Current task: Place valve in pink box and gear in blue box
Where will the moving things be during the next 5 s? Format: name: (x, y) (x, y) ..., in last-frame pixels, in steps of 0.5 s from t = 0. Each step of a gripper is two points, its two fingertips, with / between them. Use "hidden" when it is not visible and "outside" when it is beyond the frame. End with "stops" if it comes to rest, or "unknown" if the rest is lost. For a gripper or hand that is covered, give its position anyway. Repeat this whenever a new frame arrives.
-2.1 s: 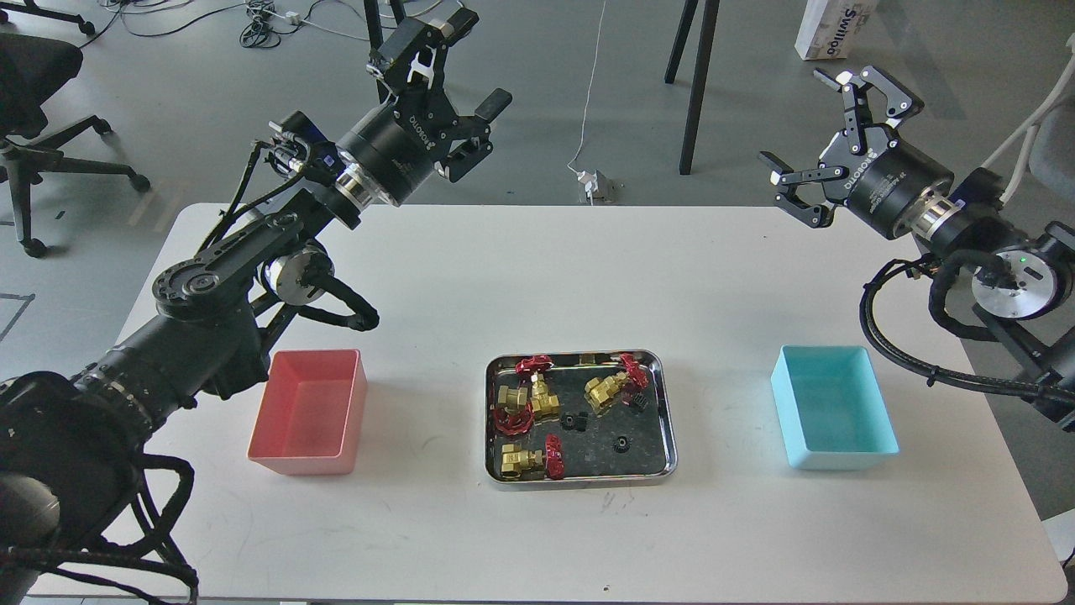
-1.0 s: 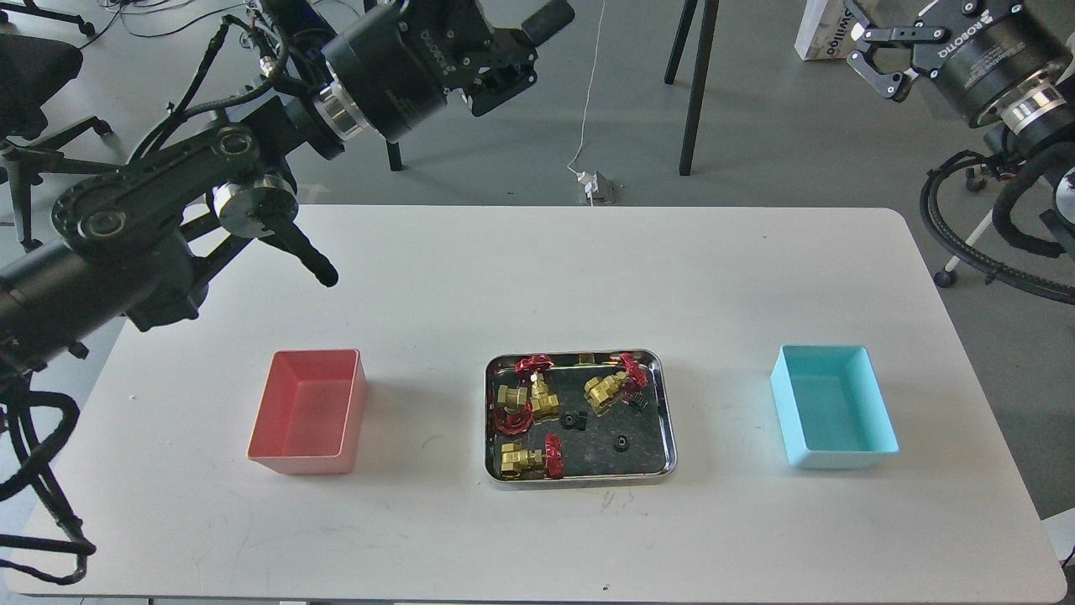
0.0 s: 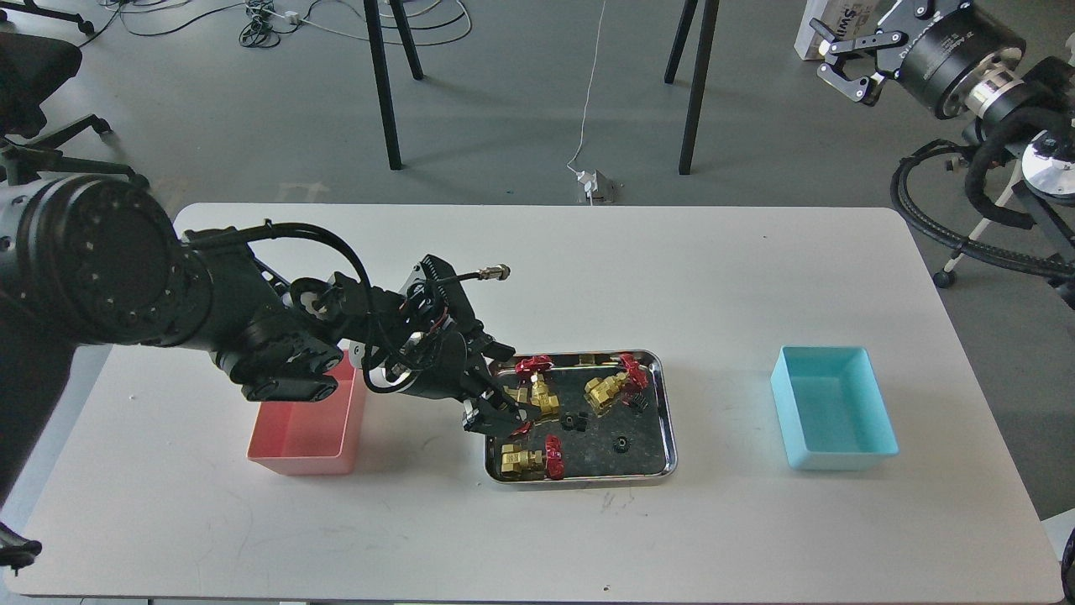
brass valve with red handwheel: (512, 412) (512, 412) (514, 410) (515, 409) (515, 404) (507, 384) (484, 348) (396, 331) (307, 376) (302, 400) (304, 411)
robot's left gripper: (525, 407)/(499, 355) (516, 411)/(494, 368) (511, 406)/(494, 372) (508, 409)/(498, 388) (504, 400)/(499, 388) (492, 386)/(486, 375) (477, 346)/(471, 337) (341, 311)/(333, 301) (289, 374)/(281, 365) (289, 400)/(281, 390) (309, 409)/(280, 376)
robot's right gripper: outside/(815, 14) outside/(796, 30) outside/(795, 50) outside/(795, 53) outside/(795, 53) outside/(797, 65) outside/(794, 28) outside outside outside outside/(794, 11)

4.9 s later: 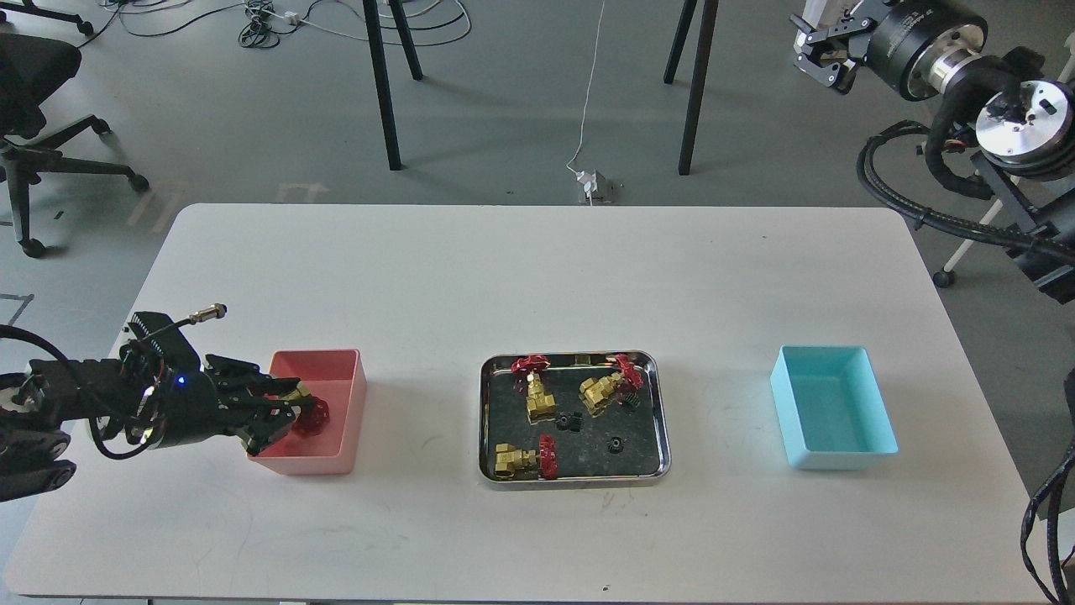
small black gear: (615, 445) (615, 445) (615, 445) (615, 445) (615, 445) (615, 445) (615, 445) (615, 445) (613, 449) (622, 427) (689, 331)
robot's left gripper: (302, 414)/(275, 383) (347, 239)/(307, 227) outside/(475, 57) (475, 35)/(536, 121) (476, 47)/(537, 132) (484, 67)/(543, 149) (510, 95)/(564, 175) (507, 98)/(559, 176) (507, 98)/(559, 176) (508, 99)/(561, 178) (516, 100)/(569, 179)
robot's right gripper: outside/(794, 10) outside/(719, 78) (600, 270)/(660, 262) (596, 424)/(622, 392) (603, 445)/(626, 412) (606, 454)/(628, 424) (603, 459)/(620, 436) (605, 458)/(618, 440) (608, 453)/(614, 444) (608, 442)/(612, 437) (691, 292)/(696, 289)

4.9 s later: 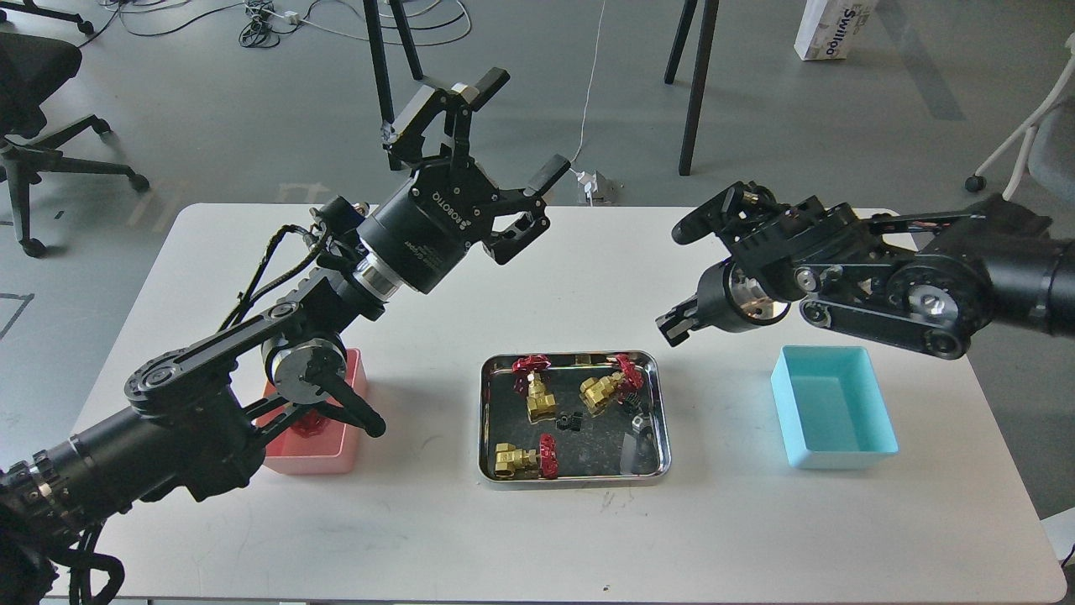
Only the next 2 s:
small black gear: (670, 329) (778, 337) (807, 364) (810, 378) (803, 387)
robot's left gripper: (510, 100)/(563, 178) (533, 105)/(584, 184) (530, 108)/(580, 186) (529, 118)/(578, 194) (482, 60)/(525, 136)
robot's right gripper: (663, 327)/(668, 324) (810, 318)/(817, 316) (800, 373)/(807, 371) (802, 386)/(850, 371) (785, 204)/(837, 233)

